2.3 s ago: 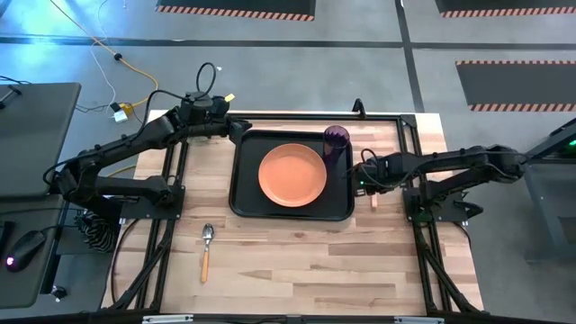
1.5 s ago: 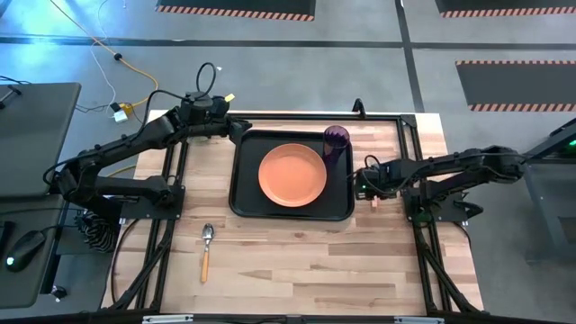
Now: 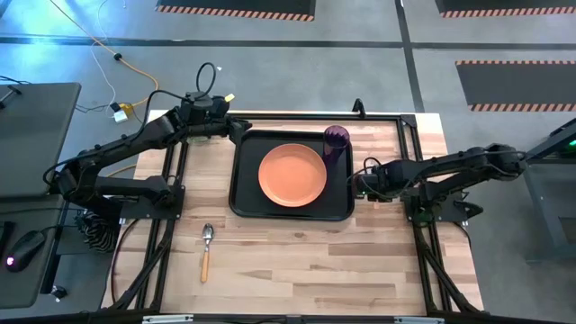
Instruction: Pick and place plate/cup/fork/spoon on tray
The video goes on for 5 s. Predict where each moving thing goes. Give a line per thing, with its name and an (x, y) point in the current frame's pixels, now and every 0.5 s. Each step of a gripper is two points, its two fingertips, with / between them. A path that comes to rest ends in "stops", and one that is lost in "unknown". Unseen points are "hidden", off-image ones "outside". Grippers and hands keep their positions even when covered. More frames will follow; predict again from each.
fork with pink handle: (372, 183) (358, 182) (345, 181) (329, 183) (314, 187) (296, 205) (292, 233) (289, 242) (295, 249) (300, 256) (303, 260)
robot's left gripper: (248, 121)/(251, 124) (247, 122)/(251, 124) (244, 128)/(247, 131) (239, 136)/(243, 138) (242, 153)/(245, 155) (239, 165)/(241, 168) (238, 162)/(241, 165) (238, 162)/(242, 164) stops
robot's right gripper: (372, 198)/(375, 199) (367, 201)/(369, 201) (353, 201)/(356, 201) (332, 207)/(334, 207) (318, 210)/(321, 210) (301, 228)/(303, 228) (300, 248)/(302, 247) (299, 260)/(301, 258) (303, 267)/(305, 266) (305, 276)/(307, 275) (306, 274)/(308, 274)

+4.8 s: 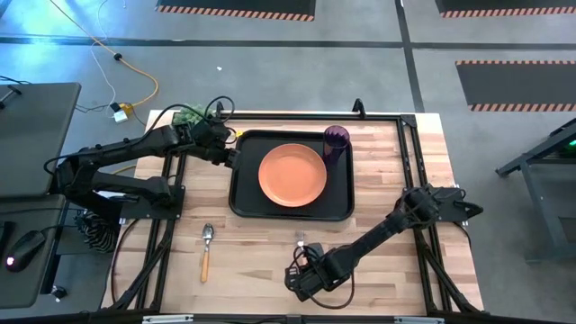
robot's left gripper: (236, 158)/(240, 160) (236, 158)/(241, 160) (237, 158)/(241, 160) (237, 158)/(241, 160) (237, 158)/(241, 160) (237, 158)/(240, 160) (237, 157)/(241, 160) (241, 160)/(244, 162) (249, 181)/(253, 182) (270, 201)/(273, 202) (286, 217)/(289, 217)
robot's right gripper: (304, 276)/(307, 276) (305, 270)/(308, 270) (304, 273)/(309, 272) (304, 273)/(309, 272) (304, 273)/(308, 273) (299, 274)/(309, 273) (304, 271)/(314, 270) (307, 242)/(317, 240) (324, 214)/(333, 210) (328, 190)/(337, 184) (337, 177)/(346, 170)

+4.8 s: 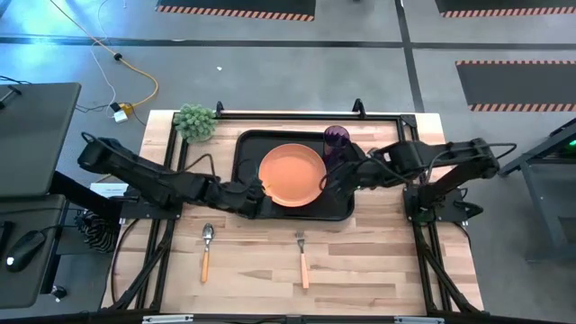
robot's left gripper: (280, 213)/(283, 213) (295, 217)/(298, 217) (298, 226)/(303, 226) (302, 240)/(307, 240) (297, 247)/(302, 248) (297, 257)/(302, 258) (307, 257)/(309, 258) (322, 244)/(324, 245) (315, 231)/(318, 232) (312, 242)/(315, 243) (308, 250)/(313, 252)

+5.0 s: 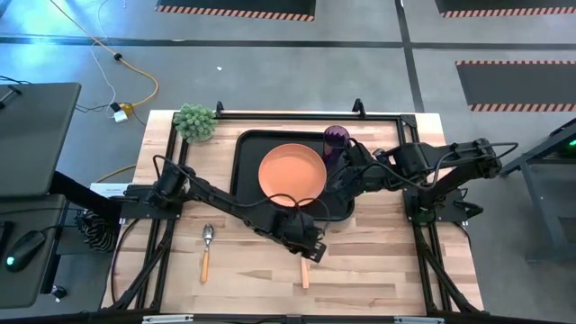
fork with pink handle: (302, 259) (302, 259) (302, 259) (302, 259) (302, 259) (302, 259) (300, 258) (299, 259) (296, 260) (291, 253) (283, 237)
robot's left gripper: (308, 249)/(314, 252) (300, 257)/(306, 260) (298, 258)/(304, 261) (299, 257)/(305, 259) (299, 255)/(305, 257) (297, 256)/(303, 258) (295, 255)/(297, 256) (293, 256)/(294, 257) (294, 258)/(295, 259) (294, 258)/(295, 258) (286, 239)/(287, 240)

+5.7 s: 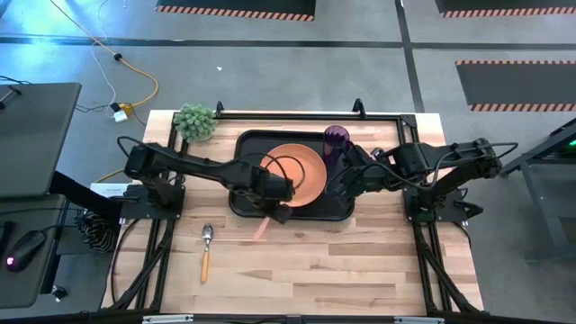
fork with pink handle: (272, 213) (262, 194) (253, 175) (250, 171) (253, 174) stops
robot's left gripper: (271, 210)/(272, 210) (255, 191)/(256, 191) (252, 173)/(253, 173) (249, 171)/(250, 171) (252, 172)/(253, 172) (254, 175)/(256, 175) (255, 175)/(256, 175) (254, 175)/(257, 175) (254, 175)/(257, 174) (254, 174)/(257, 174) (253, 167)/(257, 167)

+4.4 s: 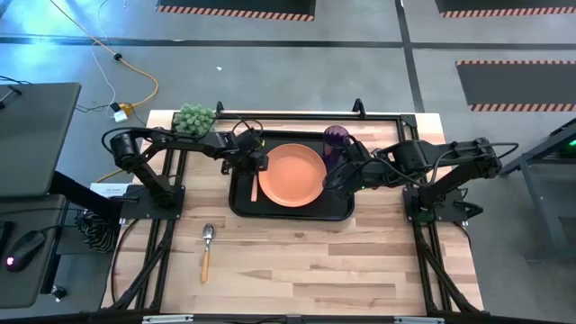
robot's left gripper: (254, 174)/(257, 174) (253, 169)/(256, 168) (252, 159)/(255, 159) (246, 152)/(248, 151) (247, 157)/(249, 156) (248, 167)/(249, 167) (239, 182)/(242, 181) (234, 197)/(237, 198) (226, 210)/(229, 210) (215, 230)/(219, 230) (203, 245)/(208, 245)
robot's right gripper: (337, 179)/(345, 172) (337, 178)/(345, 172) (359, 143)/(368, 136) (367, 158)/(371, 153) (361, 183)/(361, 177) (368, 197)/(366, 190) (363, 194)/(363, 187) stops

